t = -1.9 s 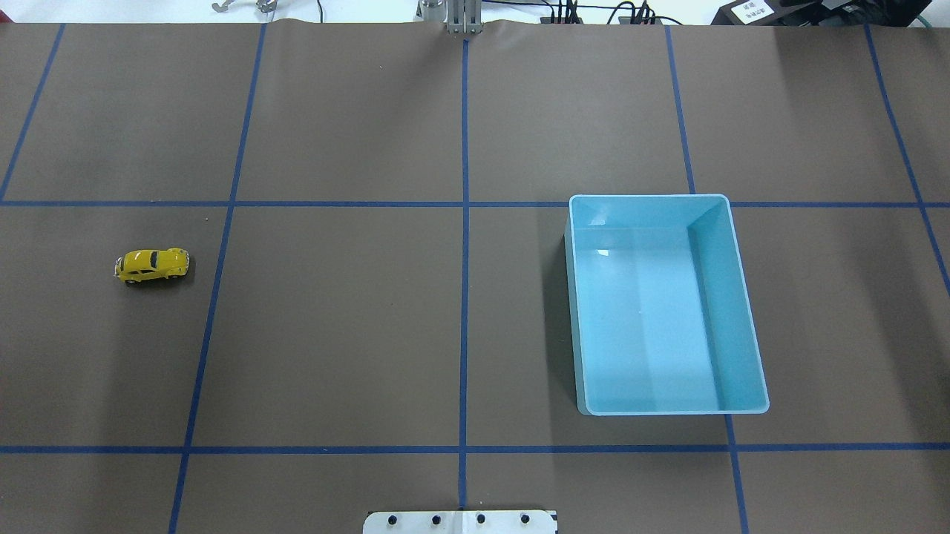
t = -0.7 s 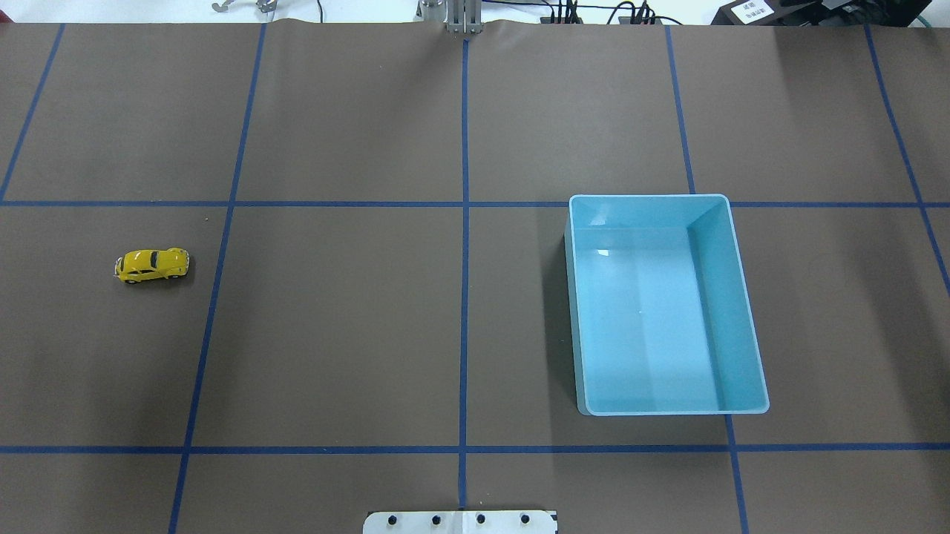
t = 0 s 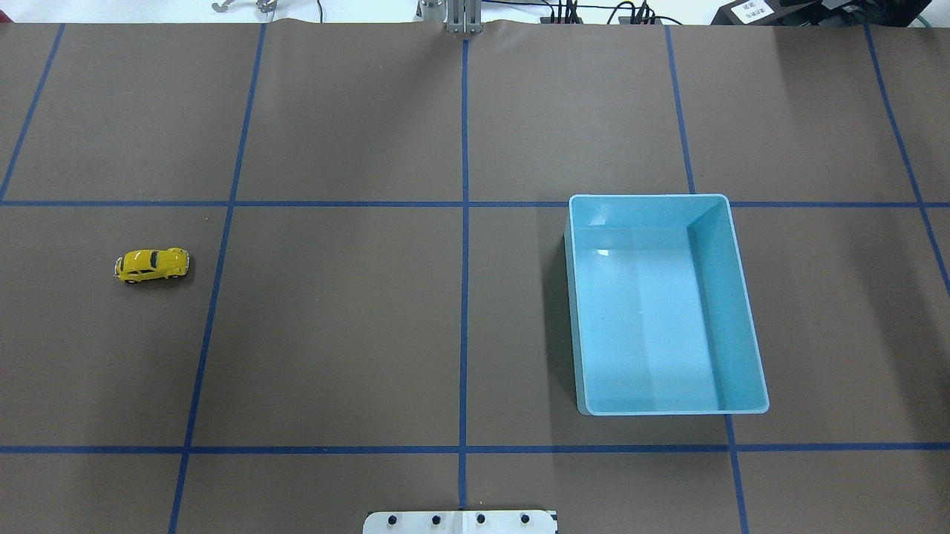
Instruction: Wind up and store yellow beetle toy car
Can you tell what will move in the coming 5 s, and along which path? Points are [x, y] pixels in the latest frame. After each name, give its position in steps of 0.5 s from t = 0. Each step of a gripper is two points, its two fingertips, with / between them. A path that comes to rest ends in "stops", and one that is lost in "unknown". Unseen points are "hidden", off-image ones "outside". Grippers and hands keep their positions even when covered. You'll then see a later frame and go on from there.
yellow beetle toy car: [151, 266] [151, 266] [151, 266] [151, 266] [151, 266] [151, 266] [152, 265] [153, 264] [154, 263] [158, 262] [173, 258]
robot's left gripper: outside/[22, 250] [110, 240]/[136, 285] [146, 253]/[157, 308] [141, 236]/[128, 294] [153, 224]/[140, 274] [154, 227]/[145, 274] [164, 224]/[160, 270] [170, 227]/[165, 272] [173, 236]/[169, 280] [171, 242]/[168, 278] [179, 248]/[177, 274]

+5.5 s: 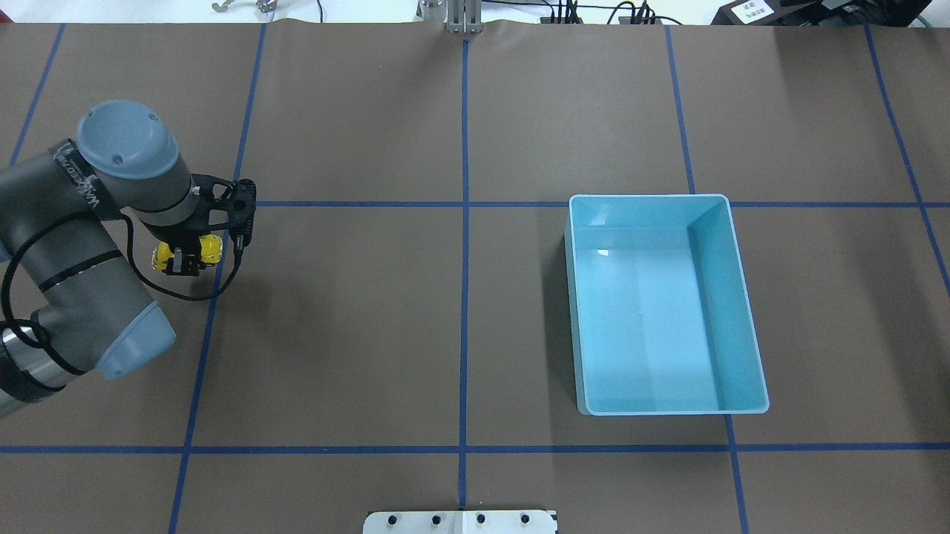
yellow beetle toy car: [187, 254] [222, 265] [254, 292] [254, 294] [254, 296] [249, 298] [242, 300] [236, 301] [230, 303] [220, 306] [208, 307]
robot's left gripper: [204, 238]/[200, 266] [240, 249]/[234, 277] [274, 277]/[267, 305] [276, 279]/[269, 307] [278, 278]/[271, 306] [271, 281]/[263, 309] [264, 285]/[255, 312] [260, 286]/[251, 313] [256, 287]/[247, 315] [246, 291]/[237, 319] [233, 291]/[223, 318]

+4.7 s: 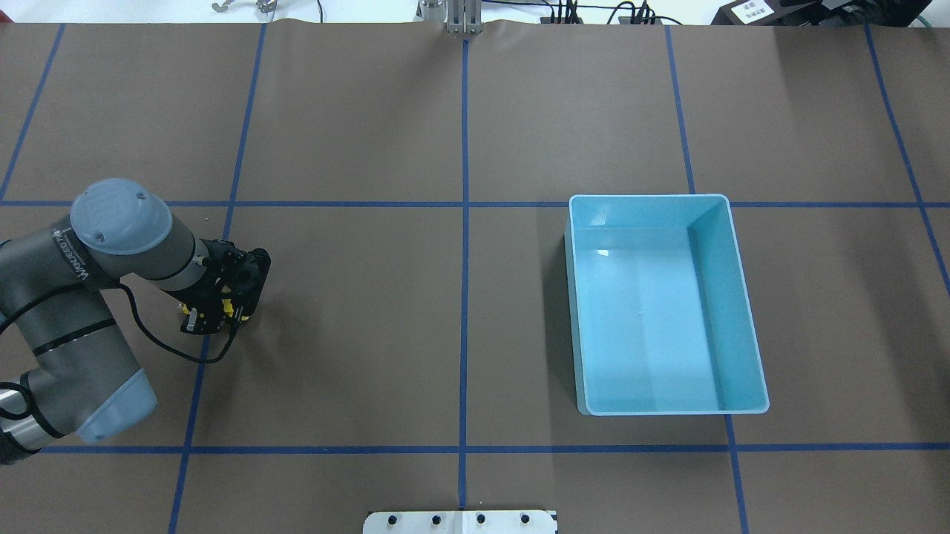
yellow beetle toy car: [215, 307] [204, 307] [197, 307] [184, 309] [171, 311] [159, 312] [147, 313] [136, 313] [124, 312] [136, 316] [230, 335]
robot's left gripper: [242, 291]/[232, 319] [230, 291]/[219, 319] [221, 292]/[211, 319] [208, 297]/[197, 324] [197, 295]/[185, 323] [187, 297]/[174, 325] [172, 302]/[159, 330] [160, 302]/[146, 329] [150, 302]/[136, 329] [135, 302]/[121, 329] [112, 291]/[93, 324]

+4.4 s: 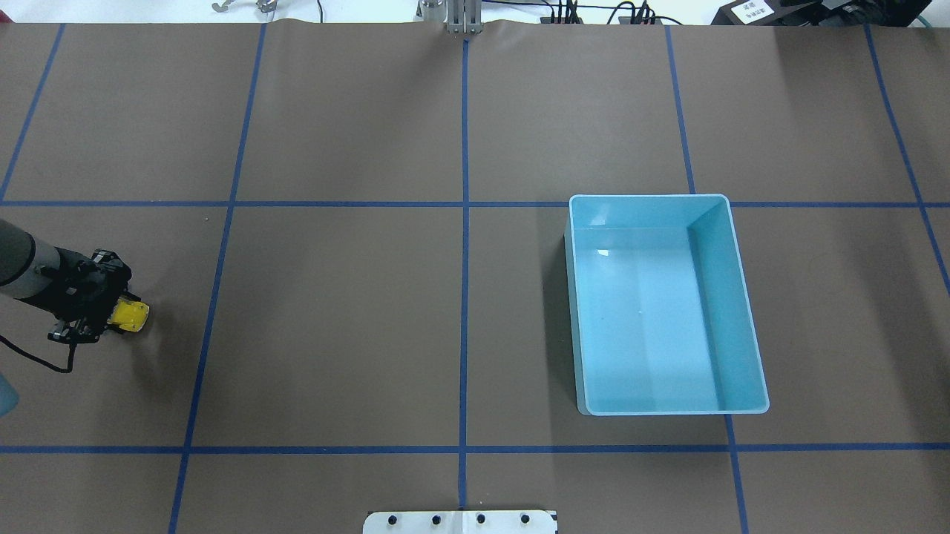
yellow beetle toy car: [114, 311] [208, 330] [302, 349] [395, 370] [485, 396] [520, 406] stops
robot's left gripper: [140, 303]/[125, 330] [116, 297]/[101, 324] [74, 258]/[50, 309] outside outside outside outside outside outside outside outside
robot's right gripper: outside outside outside outside outside outside outside outside [942, 174]/outside [784, 164]/[835, 132] [662, 225]/[700, 177]

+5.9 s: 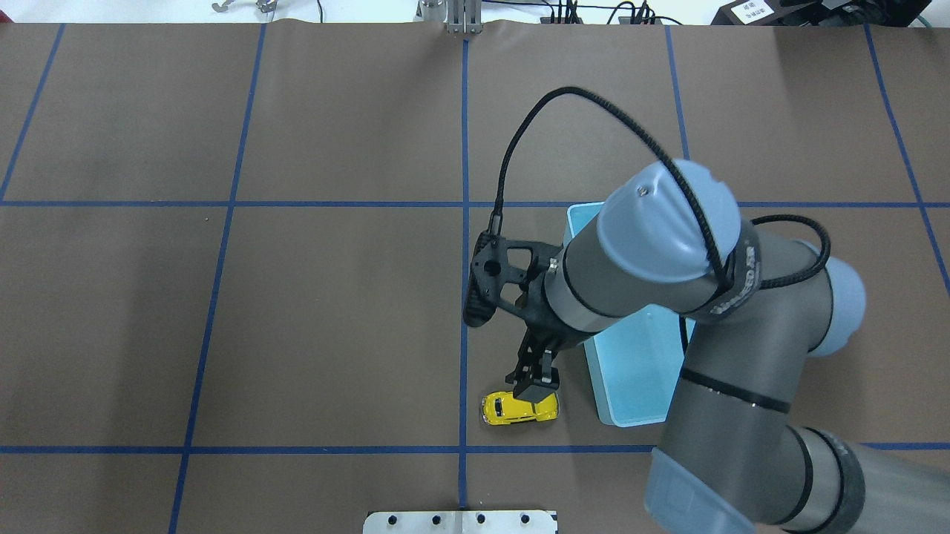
yellow beetle toy car: [520, 406] [520, 406] [520, 406] [520, 406] [520, 406] [520, 406] hidden hidden [503, 323] [551, 280] [636, 239]
robot's right gripper: [516, 373]/[525, 305] [520, 420]/[524, 353] [522, 437]/[524, 371] [526, 424]/[523, 361] [527, 424]/[522, 362] [522, 427]/[518, 367] [522, 429]/[517, 370] [517, 414]/[515, 384] [503, 387]/[501, 356] [540, 275]/[535, 244] [642, 251]/[631, 223]

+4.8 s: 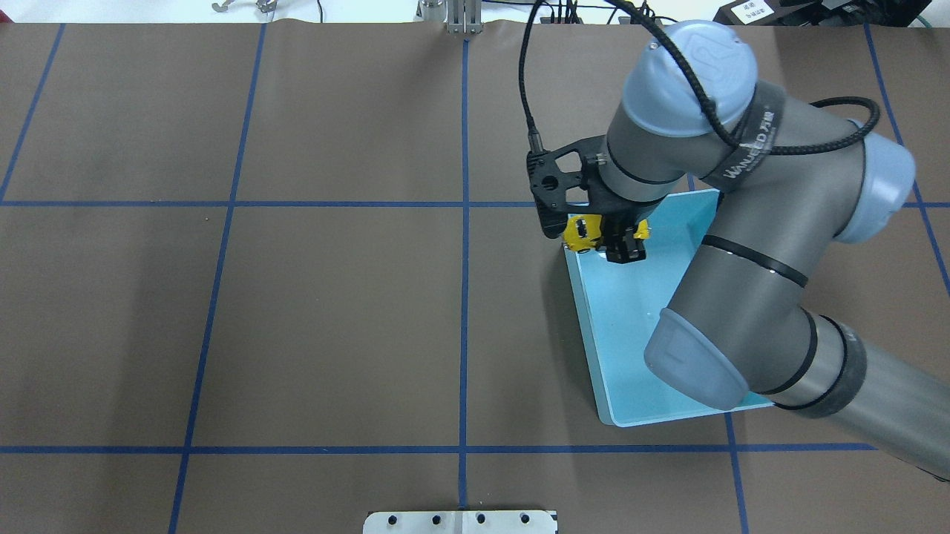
yellow beetle toy car: [606, 230] [668, 250] [675, 271] [669, 298] [667, 312] [668, 320] [675, 314] stops
robot's right gripper: [608, 247]/[600, 217] [667, 264]/[656, 236] [671, 286]/[661, 259] [668, 311]/[659, 285] [664, 331]/[655, 305] [673, 350]/[657, 302] [681, 324]/[665, 268] [747, 208]/[752, 145] [914, 133]/outside outside outside

